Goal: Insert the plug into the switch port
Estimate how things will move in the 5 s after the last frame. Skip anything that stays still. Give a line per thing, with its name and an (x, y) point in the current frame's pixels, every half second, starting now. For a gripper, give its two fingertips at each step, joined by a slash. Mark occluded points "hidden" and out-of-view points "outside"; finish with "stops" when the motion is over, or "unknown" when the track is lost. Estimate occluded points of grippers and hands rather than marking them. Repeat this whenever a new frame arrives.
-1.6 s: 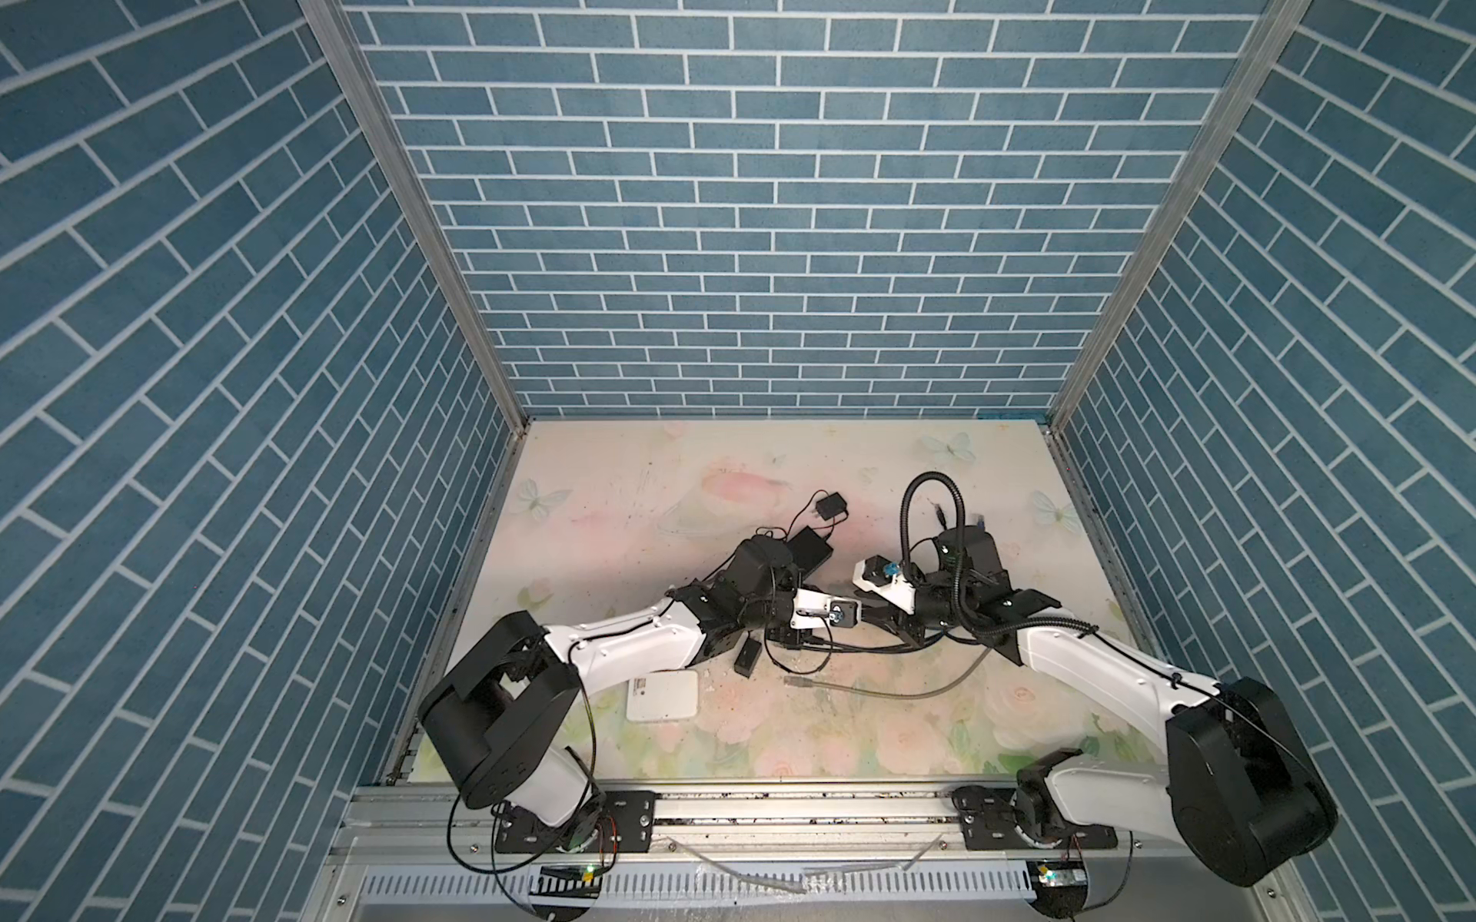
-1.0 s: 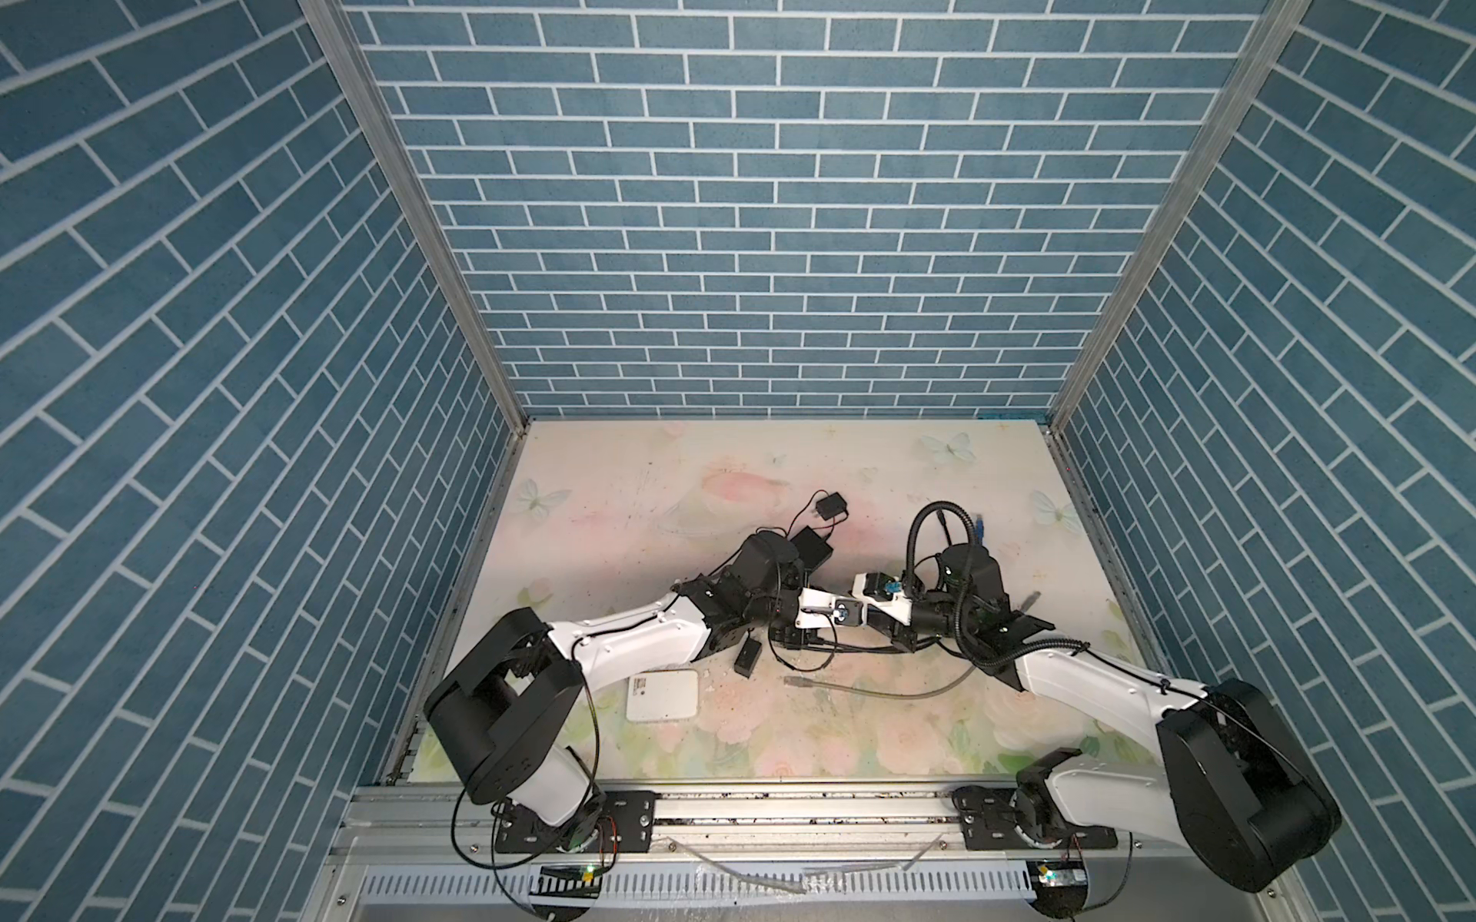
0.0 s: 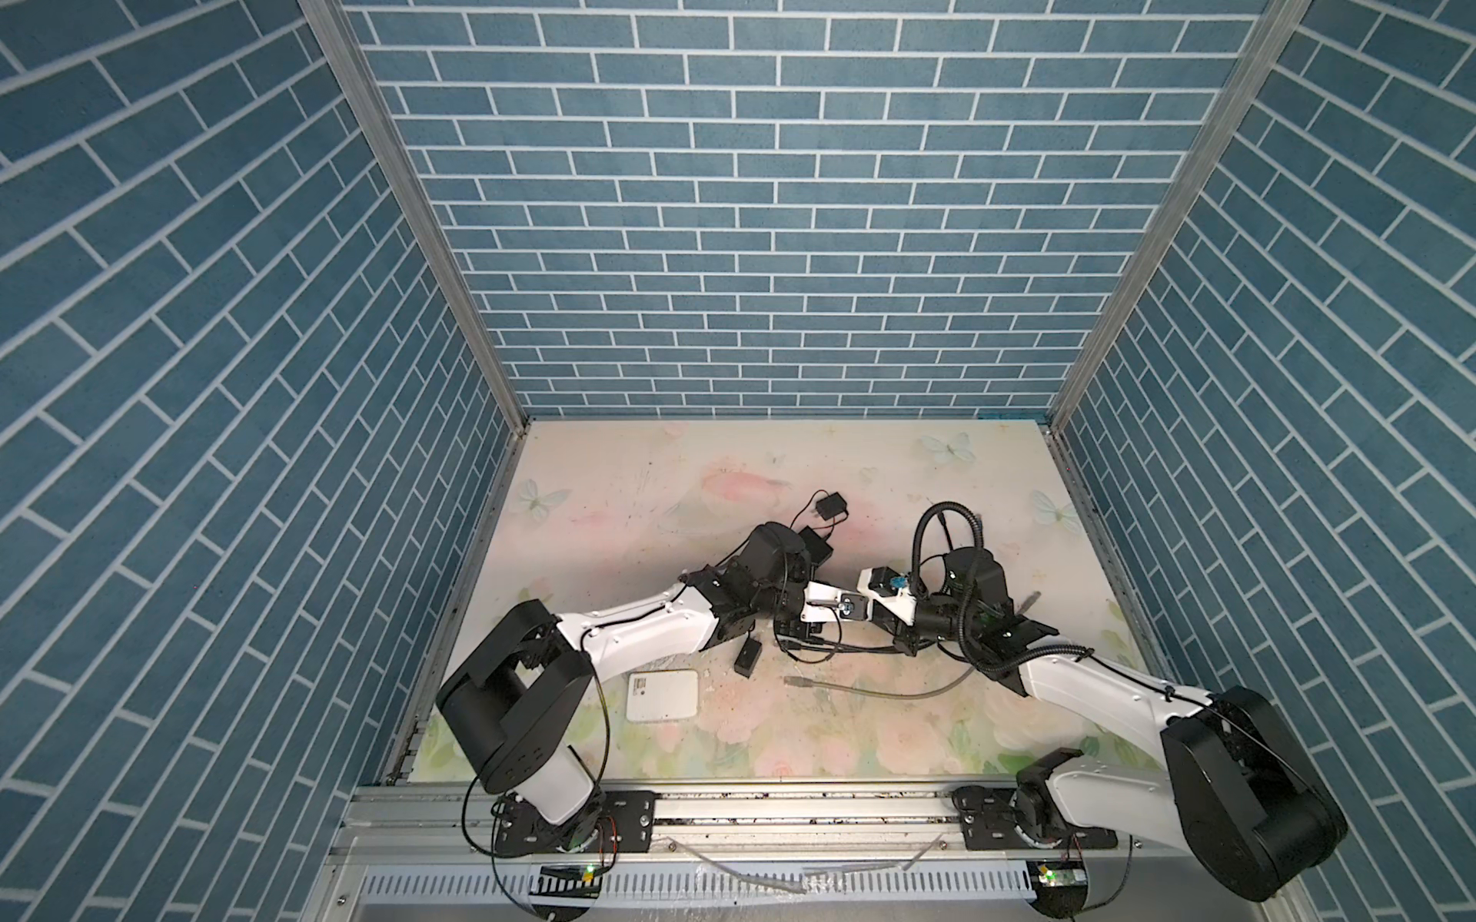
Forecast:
robot's left gripper: (842, 599)/(842, 608) (832, 575)/(836, 611) (775, 509)/(808, 550) (767, 538)/(799, 578) (769, 549)/(799, 587) (780, 557)/(803, 585) stops
robot's right gripper: (849, 608)/(850, 604) (852, 594)/(854, 590) (852, 582)/(854, 579) (857, 588)/(860, 586) (850, 589)/(852, 586) (846, 587)/(849, 584) (848, 583)/(851, 580) (845, 581)/(848, 579) stops

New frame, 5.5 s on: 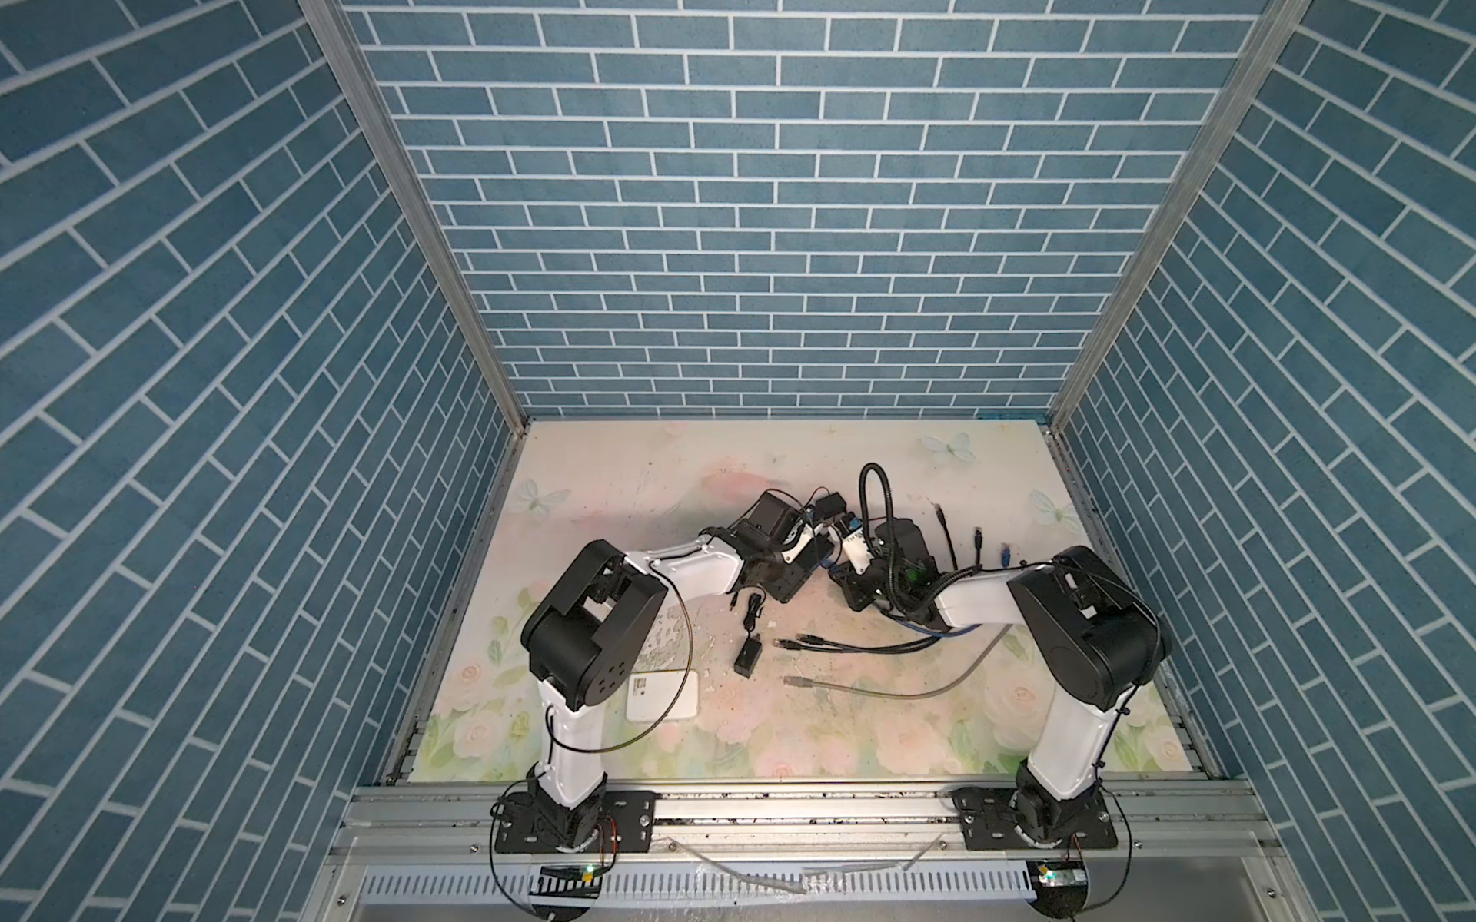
robot's left gripper: (779, 559)/(804, 584) (779, 553)/(806, 578) (787, 559)/(815, 581) (794, 563)/(822, 586) (776, 558)/(818, 588) (773, 535)/(818, 565) (752, 537)/(801, 563) (709, 548)/(762, 564) stops
robot's right gripper: (830, 573)/(833, 571) (828, 570)/(831, 568) (843, 568)/(846, 565) (863, 531)/(874, 525) (867, 543)/(878, 536) (852, 580)/(857, 572) (840, 636)/(842, 626) (824, 636)/(825, 631) (813, 637)/(814, 635) stops

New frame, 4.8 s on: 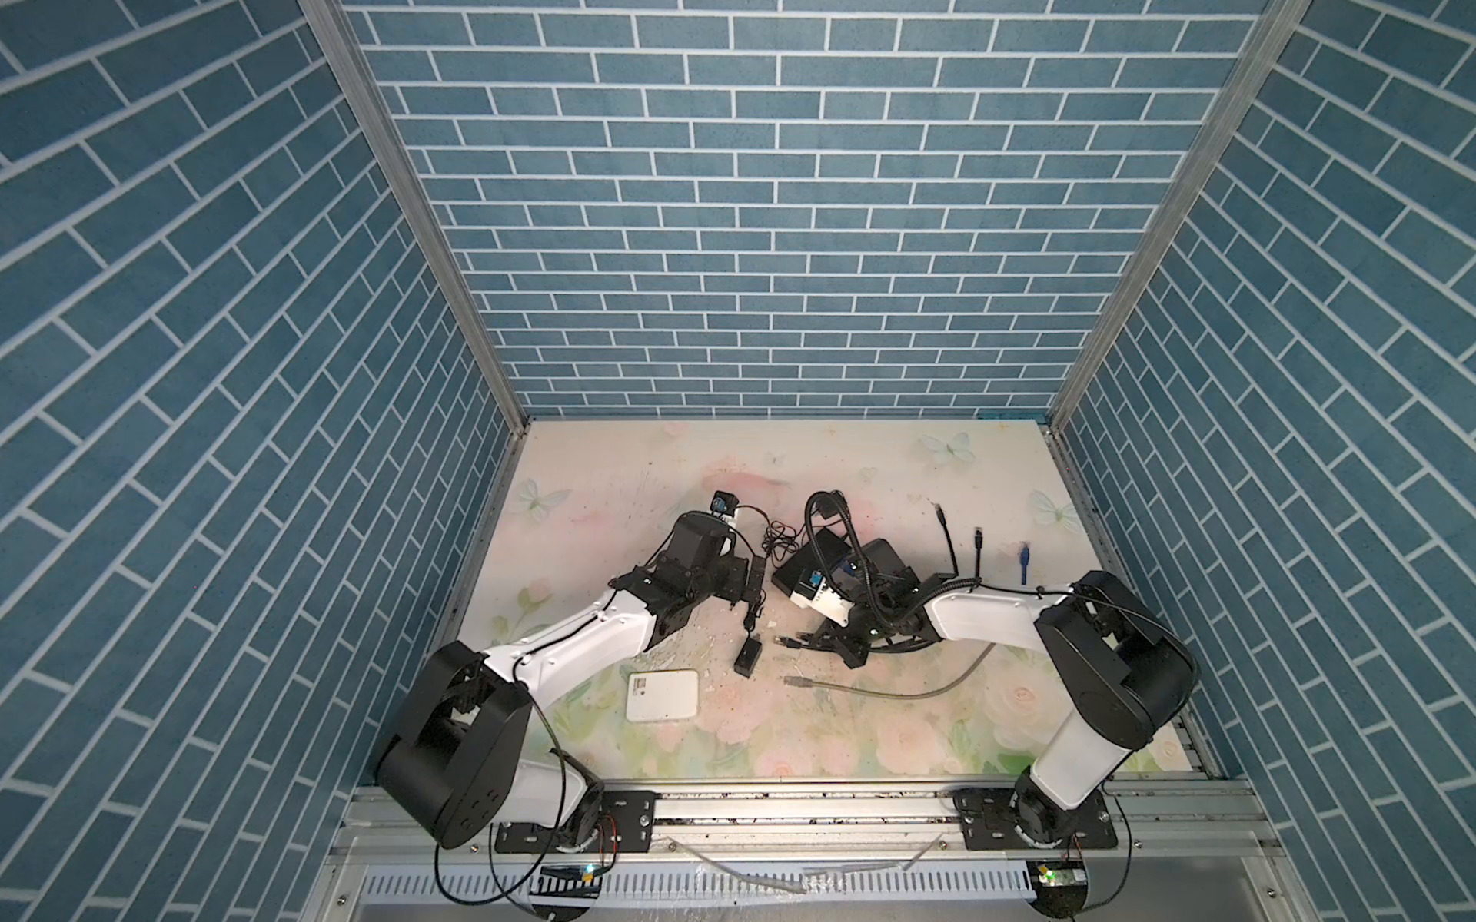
robot's left gripper: (710, 548)/(763, 563) (713, 552)/(765, 567) (723, 558)/(773, 577) (728, 560)/(777, 581) (730, 562)/(779, 583) (744, 558)/(787, 590) (772, 565)/(794, 617) (807, 590)/(813, 622) (810, 591)/(815, 614) stops
robot's right gripper: (814, 646)/(814, 645) (814, 638)/(814, 638) (823, 635)/(823, 635) (824, 640)/(826, 635) (824, 639)/(824, 638) (829, 625)/(829, 624) (835, 616)/(836, 614) stops

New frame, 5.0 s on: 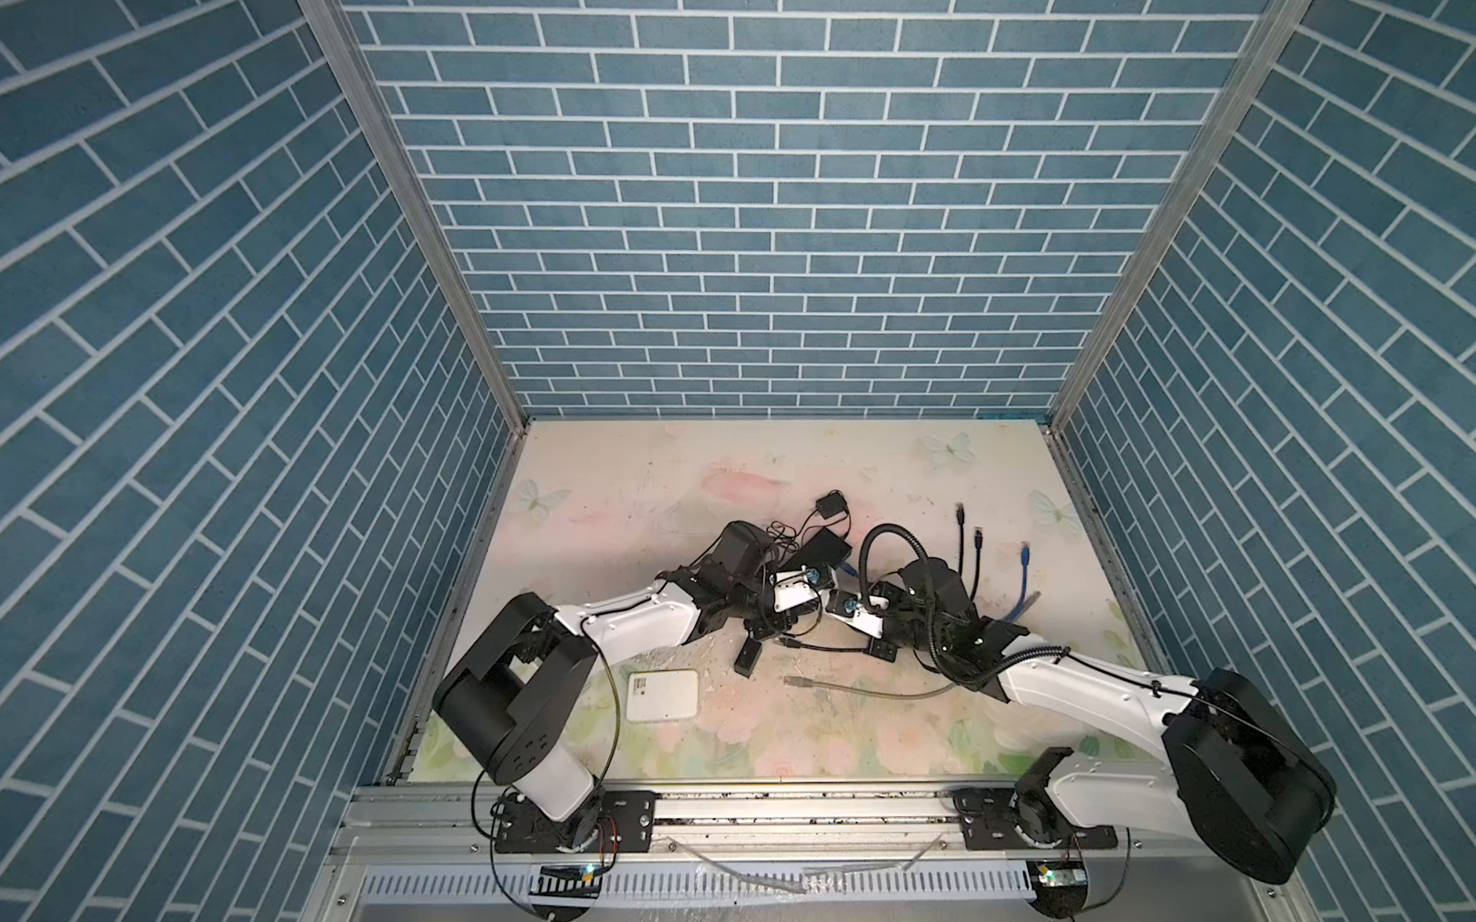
robot's right gripper: (834, 611)/(835, 609) (830, 617)/(835, 599) (835, 594)/(842, 578) (839, 604)/(845, 587) (837, 629)/(841, 613) (837, 624)/(841, 607) (833, 624)/(836, 610) (828, 616)/(831, 605) stops

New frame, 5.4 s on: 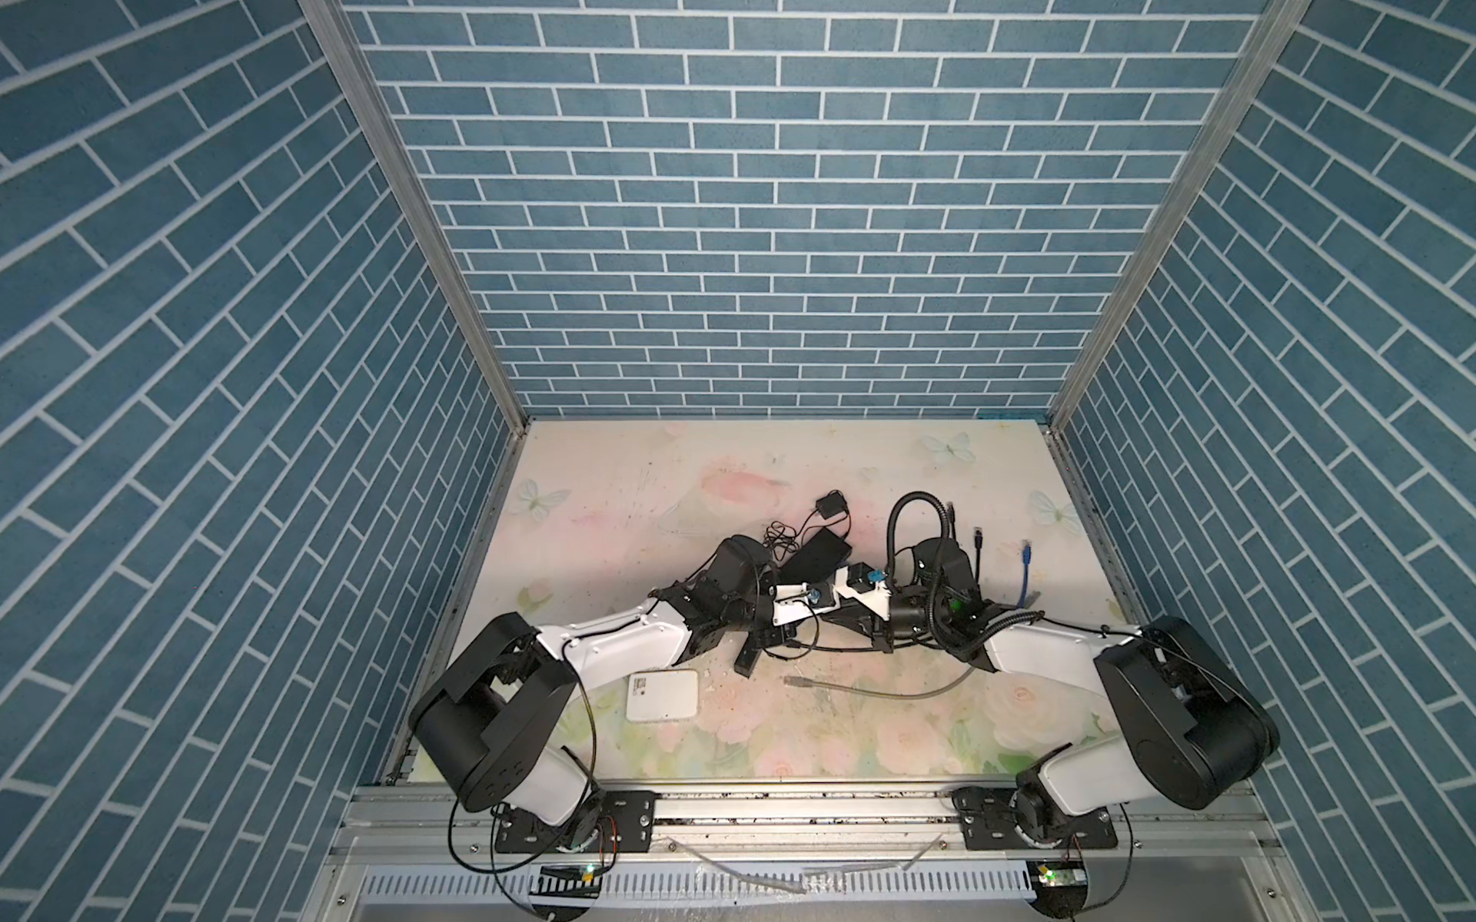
robot's left gripper: (811, 607)/(812, 616) (802, 579)/(813, 611) (796, 568)/(814, 590) (780, 561)/(802, 576) (784, 565)/(801, 576) (785, 565)/(802, 576) (785, 565)/(802, 576) (784, 563)/(800, 573) (782, 557)/(798, 565) stops
robot's right gripper: (822, 616)/(822, 611) (834, 600)/(836, 595) (846, 599)/(848, 595) (844, 611)/(846, 607) (838, 614)/(841, 611) (827, 607)/(830, 603) (824, 609)/(827, 605) (820, 602)/(823, 598) (811, 596)/(814, 592) stops

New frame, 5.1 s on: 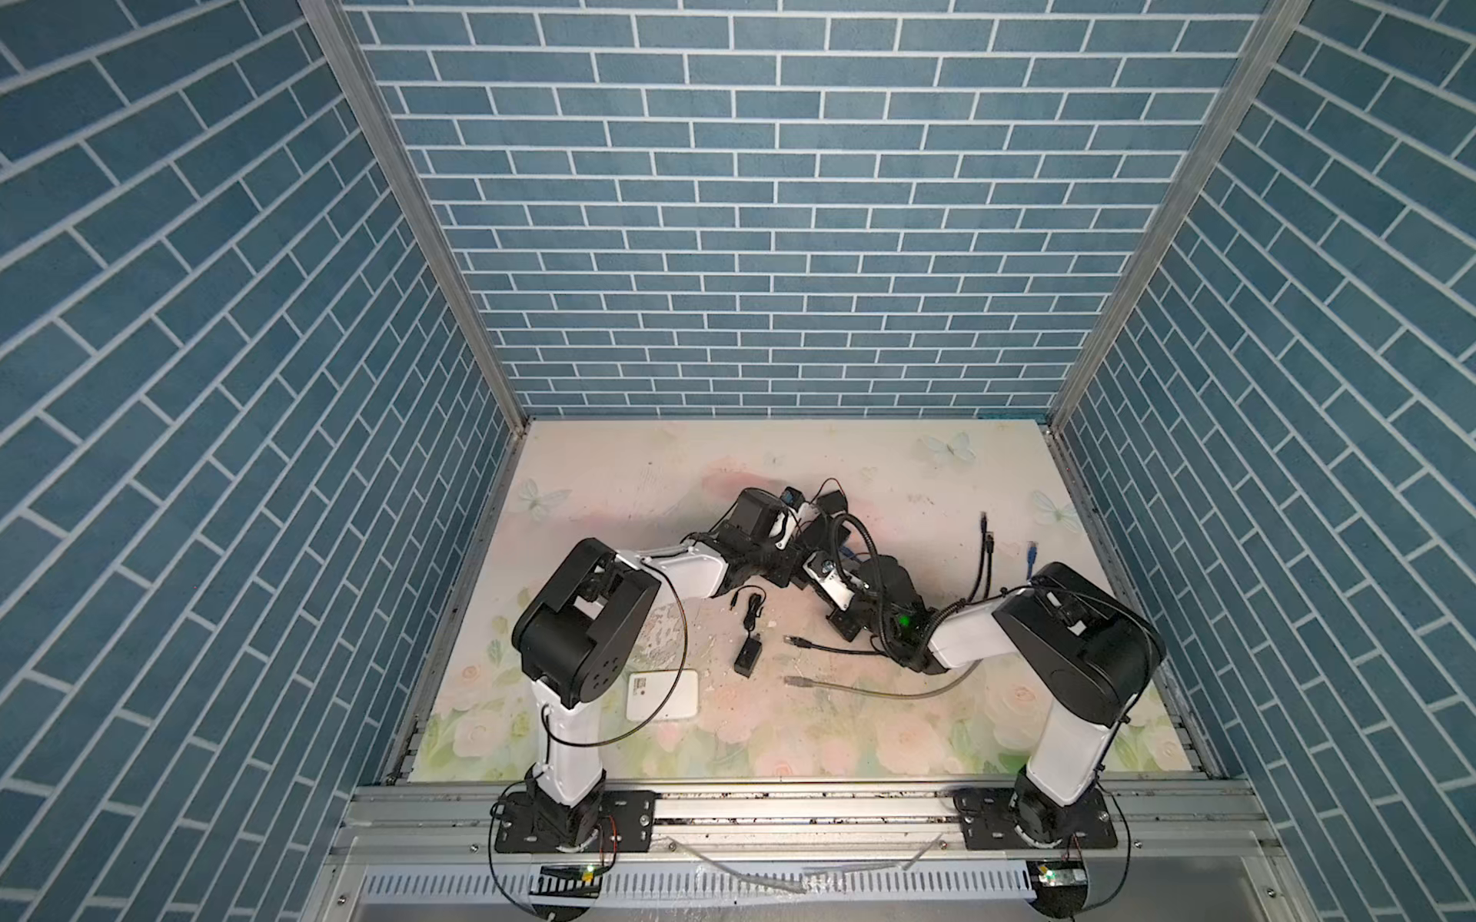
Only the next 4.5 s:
black ethernet cable: (936, 629) (934, 623) (924, 613) stops
robot's left gripper: (788, 552)/(805, 561) (774, 549)/(818, 568) (758, 532)/(805, 550) (746, 540)/(795, 557) (744, 539)/(793, 556) (740, 543)/(789, 560) (739, 546)/(787, 564) (737, 544)/(785, 565) (747, 535)/(787, 576) (791, 567)/(801, 621)
robot's right gripper: (818, 591)/(821, 587) (823, 573)/(827, 569) (817, 557)/(819, 553) (808, 571)/(811, 568) (810, 586)/(818, 575) (816, 639)/(821, 624) (803, 650)/(807, 635) (806, 648)/(807, 645) (816, 615)/(816, 613) (826, 619)/(827, 617)

